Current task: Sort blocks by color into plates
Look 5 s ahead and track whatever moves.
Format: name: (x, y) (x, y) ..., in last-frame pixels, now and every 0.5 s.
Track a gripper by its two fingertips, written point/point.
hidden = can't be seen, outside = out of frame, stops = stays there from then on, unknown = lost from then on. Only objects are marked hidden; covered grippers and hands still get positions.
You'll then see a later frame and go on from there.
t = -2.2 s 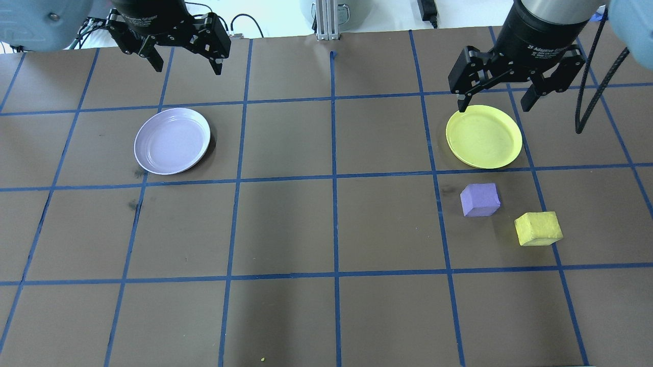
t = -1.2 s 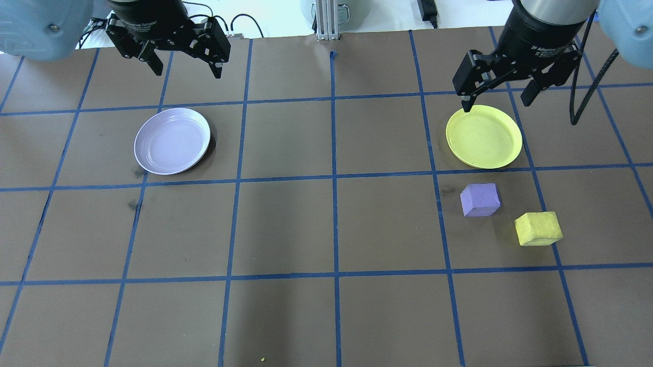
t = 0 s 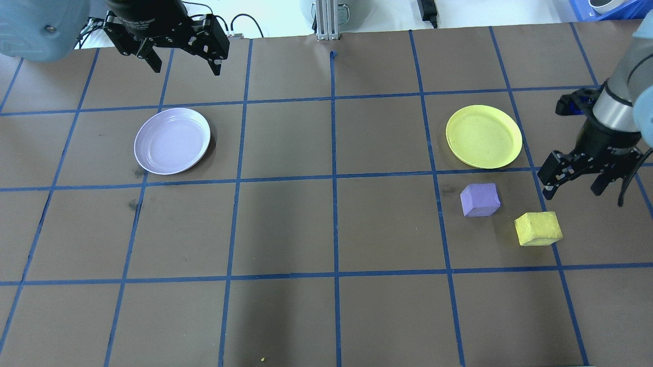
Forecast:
yellow block: (538, 228) (538, 228) (538, 228) (540, 227) (544, 215) (539, 176) (506, 124) (491, 125) stops
right gripper: (547, 199)/(596, 194) (532, 221)/(577, 218) (521, 226)/(562, 224) (525, 227)/(561, 221) (531, 215)/(565, 208) (526, 176)/(560, 168) (494, 125)/(527, 116) (477, 126)/(512, 121) (471, 131)/(511, 130) (467, 162)/(508, 162) (461, 202)/(503, 196)

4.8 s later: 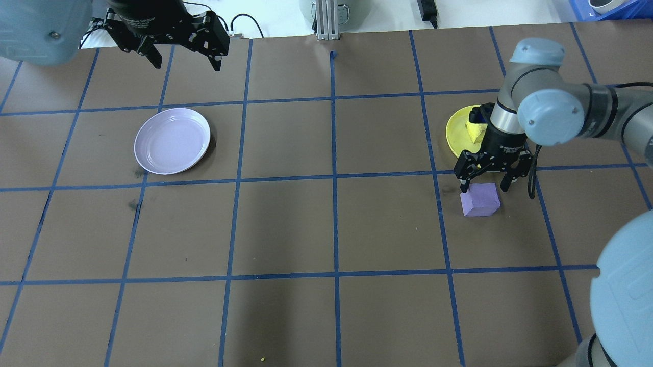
purple block: (480, 200) (475, 196) (456, 180) (381, 182) (312, 195) (289, 200) (284, 201) stops
left gripper: (158, 67)/(217, 70) (158, 67)/(218, 70) (159, 67)/(218, 70) (159, 70)/(218, 73) (160, 74)/(219, 77) (161, 74)/(219, 77) (171, 79)/(229, 82) (198, 102)/(252, 106) (226, 143)/(276, 151) (246, 173)/(292, 180) (257, 181)/(300, 187)
right gripper: (463, 192)/(504, 191) (455, 203)/(497, 196) (439, 183)/(477, 176) (365, 182)/(402, 180) (296, 194)/(331, 196) (292, 191)/(333, 194) (341, 176)/(386, 178) (412, 157)/(465, 156) (462, 132)/(524, 130) (483, 122)/(550, 119) (485, 122)/(553, 117)

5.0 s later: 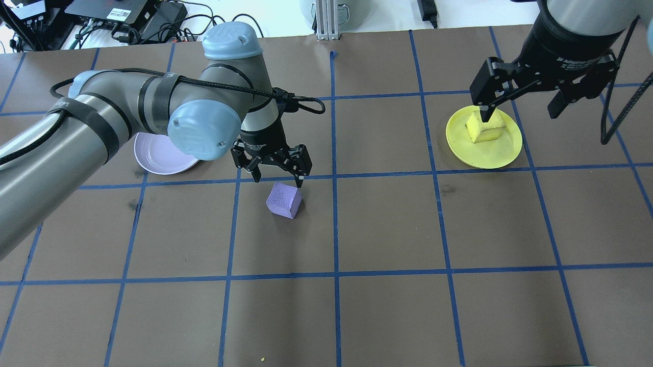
purple block: (284, 201) (284, 201) (284, 201) (284, 201) (284, 201) (284, 201) (286, 199) (274, 184) (233, 151) (193, 126) (171, 118)
left gripper: (257, 181)/(300, 188) (252, 188)/(293, 195) (255, 190)/(295, 197) (257, 198)/(296, 205) (262, 198)/(301, 204) (264, 199)/(302, 206) (268, 195)/(300, 203) (256, 179)/(287, 188) (212, 144)/(246, 155) (173, 120)/(205, 131) (152, 112)/(180, 123)

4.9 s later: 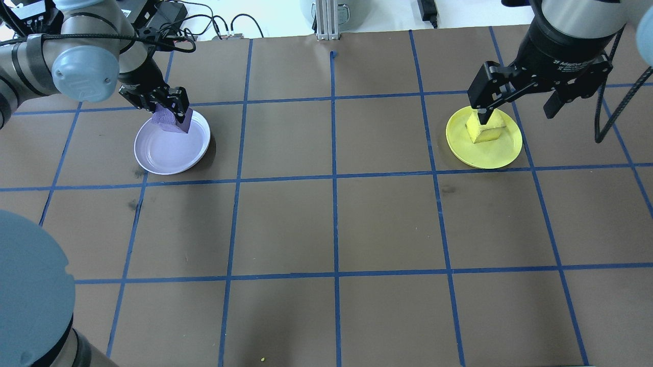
purple block: (172, 116) (165, 125) (162, 132) (167, 137) stops
left gripper: (153, 110)/(182, 121) (145, 119)/(174, 130) (142, 126)/(170, 137) (145, 128)/(174, 139) (139, 117)/(174, 125) (136, 104)/(176, 110) (154, 91)/(203, 94) (164, 85)/(219, 84) (154, 81)/(214, 79) (144, 77)/(207, 74) (143, 81)/(205, 79)

